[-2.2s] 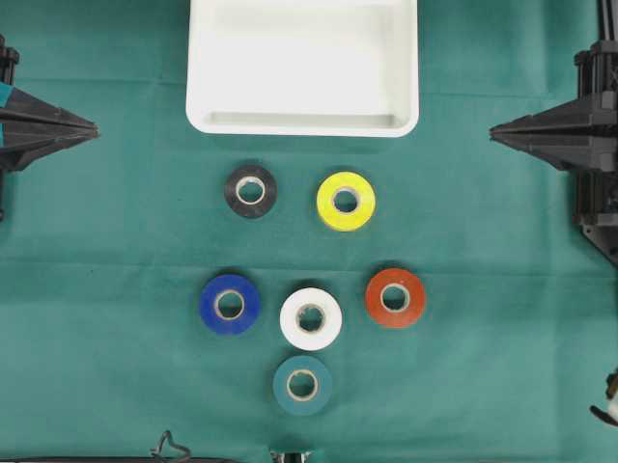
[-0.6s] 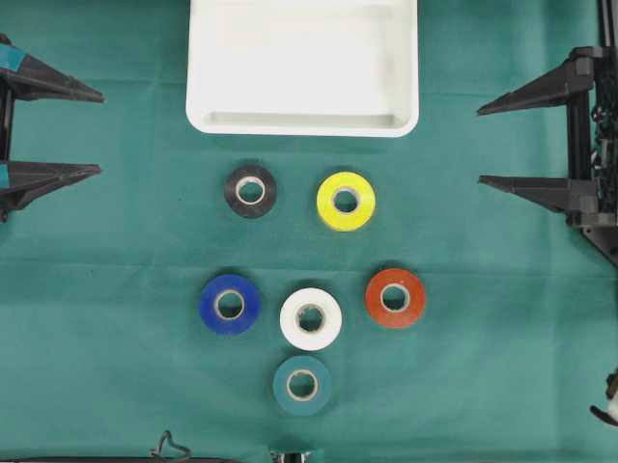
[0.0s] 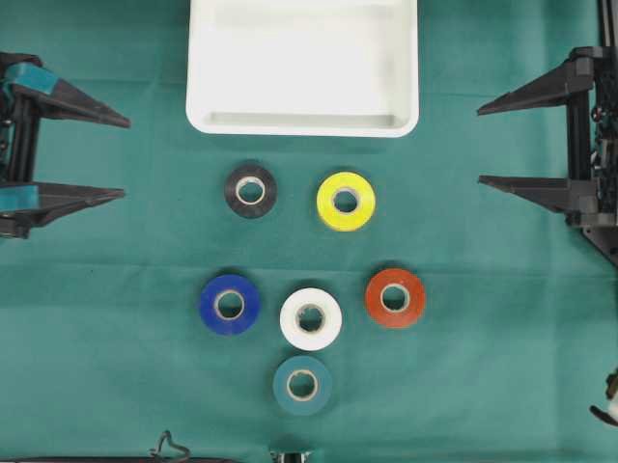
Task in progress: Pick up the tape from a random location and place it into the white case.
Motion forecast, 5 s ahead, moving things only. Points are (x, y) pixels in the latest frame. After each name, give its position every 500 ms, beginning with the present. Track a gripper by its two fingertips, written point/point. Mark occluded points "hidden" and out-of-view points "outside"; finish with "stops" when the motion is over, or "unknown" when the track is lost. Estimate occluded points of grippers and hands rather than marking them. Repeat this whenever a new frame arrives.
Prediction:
robot's left gripper: (133, 119)/(121, 206) (212, 126)/(203, 213) (246, 126)/(239, 211) (246, 136)/(241, 215) (241, 138)/(238, 215) (245, 140)/(242, 216) (253, 165)/(250, 233) (253, 177)/(250, 241) (252, 186)/(249, 247) (252, 193)/(250, 240) (250, 210)/(250, 222)
robot's right gripper: (487, 189)/(483, 103) (487, 189)/(482, 103) (486, 189)/(482, 103) (486, 189)/(482, 103) (486, 189)/(482, 104) (485, 189)/(481, 105) (482, 190)/(478, 106) (479, 192)/(475, 108) stops

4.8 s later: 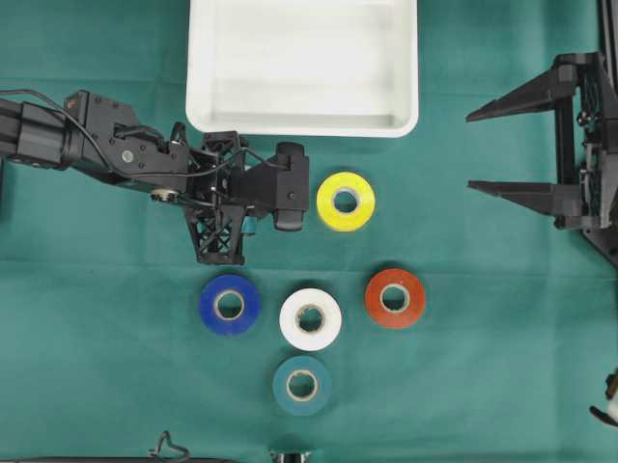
black tape roll: (250, 191) (250, 191) hidden (223, 161) (221, 159) (222, 158) (222, 140) (210, 70) (198, 1) hidden hidden
robot's left gripper: (250, 210)/(250, 222) (250, 210)/(249, 221) (238, 196)/(238, 209) (228, 175)/(227, 190) (219, 165)/(218, 181) (219, 165)/(218, 180) (224, 151)/(223, 167) (221, 61)/(223, 76) (206, 9)/(209, 23) (256, 3)/(260, 17) outside

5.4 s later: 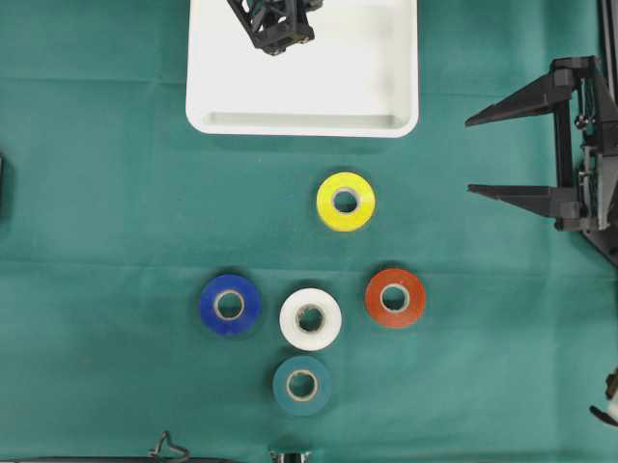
black tape roll: hidden hidden (306, 36) (303, 45) (300, 56) stops
robot's left gripper: outside/(320, 1) outside/(318, 5) (314, 38)/(316, 50) (311, 63)/(313, 74) (310, 54)/(316, 83) (307, 40)/(320, 97) (311, 31)/(323, 92) outside/(320, 62) outside/(309, 45) (293, 4)/(303, 80) (292, 109)/(284, 186)

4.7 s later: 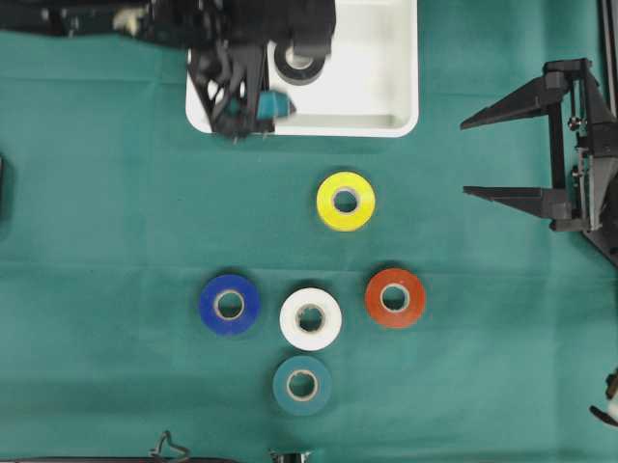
robot's left gripper: (292, 45)/(295, 121) (289, 106)/(282, 183) (239, 95)/(233, 175) (142, 70)/(140, 155) (94, 85)/(92, 166) (91, 93)/(91, 170) stops
robot's right gripper: (469, 198)/(466, 118) (469, 197)/(465, 117) (470, 197)/(466, 117) (470, 197)/(466, 116) (471, 196)/(467, 116) (471, 196)/(467, 116) (472, 202)/(467, 122) (488, 259)/(468, 179) (477, 263)/(457, 182) (402, 285)/(383, 203) (311, 305)/(293, 223)

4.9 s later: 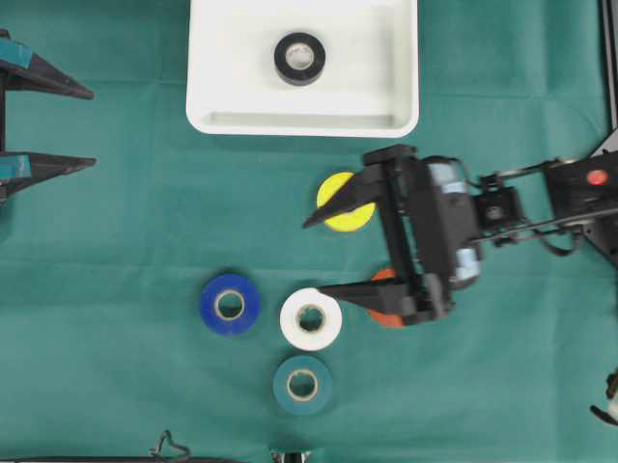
robot's right gripper: (326, 302)/(308, 220) (281, 313)/(264, 230) (284, 313)/(267, 231) (291, 312)/(284, 236) (308, 318)/(304, 243) (308, 317)/(304, 242) (308, 317)/(304, 242) (302, 324)/(299, 255) (308, 322)/(308, 260) stops

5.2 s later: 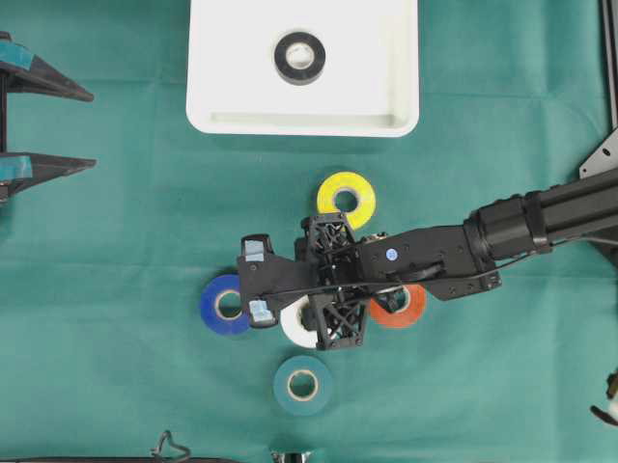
white tape roll: (310, 316) (308, 310) (306, 309) (314, 297) (322, 291) (326, 288) (326, 287) (323, 267) (320, 155) (334, 55) (345, 0)
robot's right gripper: (302, 312)/(302, 273) (298, 304)/(298, 282) (300, 303)/(300, 280) (310, 287)/(309, 260) (322, 274)/(322, 244) (324, 273)/(324, 243) (324, 273)/(324, 243) (319, 254)/(320, 225) (315, 142)/(319, 114) outside outside

